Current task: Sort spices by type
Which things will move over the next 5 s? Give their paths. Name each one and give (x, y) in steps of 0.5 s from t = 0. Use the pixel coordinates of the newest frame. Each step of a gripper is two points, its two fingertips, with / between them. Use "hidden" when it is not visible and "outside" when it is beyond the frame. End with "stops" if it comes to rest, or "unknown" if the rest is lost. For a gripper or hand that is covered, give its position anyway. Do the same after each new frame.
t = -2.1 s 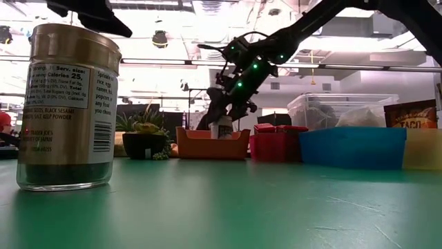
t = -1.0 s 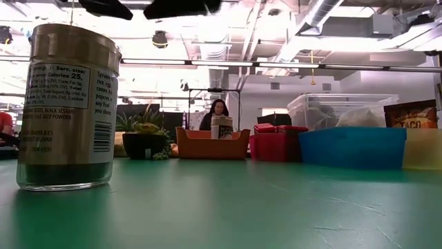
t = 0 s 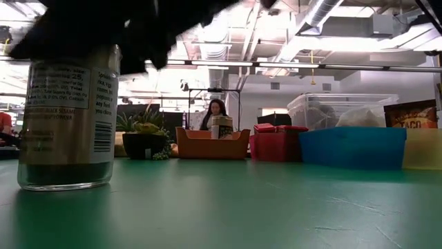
gold-lidded glass seasoning jar: (70, 107) (97, 111) (151, 101) (192, 91) (192, 107) (193, 117) (193, 127) (194, 136) stops
robot's left gripper: (118, 28)/(98, 10) (119, 29)/(101, 14) (130, 45)/(117, 40) (127, 77)/(114, 75) (122, 77)/(110, 72) (122, 79)/(111, 74) (122, 78)/(110, 72) (96, 40)/(66, 10) outside outside outside
robot's right gripper: (24, 50)/(77, 76) (53, 83)/(85, 93) (153, 75)/(163, 76) (175, 85)/(184, 83) (177, 94)/(187, 92) (187, 114)/(197, 111) (188, 115)/(200, 113) (187, 95)/(198, 94) (188, 91)/(200, 87) (189, 77)/(203, 73) (190, 78)/(205, 74)

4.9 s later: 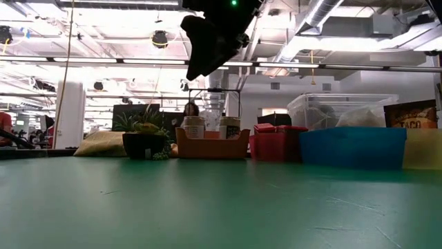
gold-lidded glass seasoning jar: hidden hidden hidden hidden (90, 99) (174, 90) (196, 74) (208, 89) (211, 110) (207, 126) (205, 136)
robot's left gripper: outside outside outside outside (122, 87)/(90, 89) (185, 80)/(177, 83) (195, 64)/(196, 63) (206, 75)/(210, 77) (208, 98)/(211, 101) (205, 108)/(207, 111) (205, 104)/(206, 108)
robot's right gripper: (190, 78)/(204, 74) (190, 78)/(205, 75) (195, 82)/(208, 77) (212, 90)/(223, 83) (257, 90)/(264, 83) (271, 78)/(283, 79) (273, 81)/(284, 82) (267, 74)/(279, 77) (268, 73)/(279, 76) stops

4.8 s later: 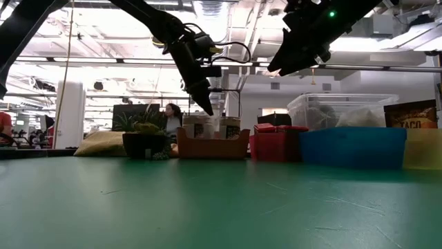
robot's left gripper: (205, 108)/(207, 111) (210, 77)/(211, 78) (190, 59)/(190, 53) (153, 83)/(149, 74) (138, 80)/(132, 75) (125, 75)/(115, 68) (119, 84)/(109, 76) (113, 100)/(103, 95) stops
robot's right gripper: (268, 70)/(279, 74) (277, 79)/(287, 86) (309, 68)/(315, 78) (329, 54)/(332, 68) (347, 65)/(348, 78) (348, 51)/(349, 67) stops

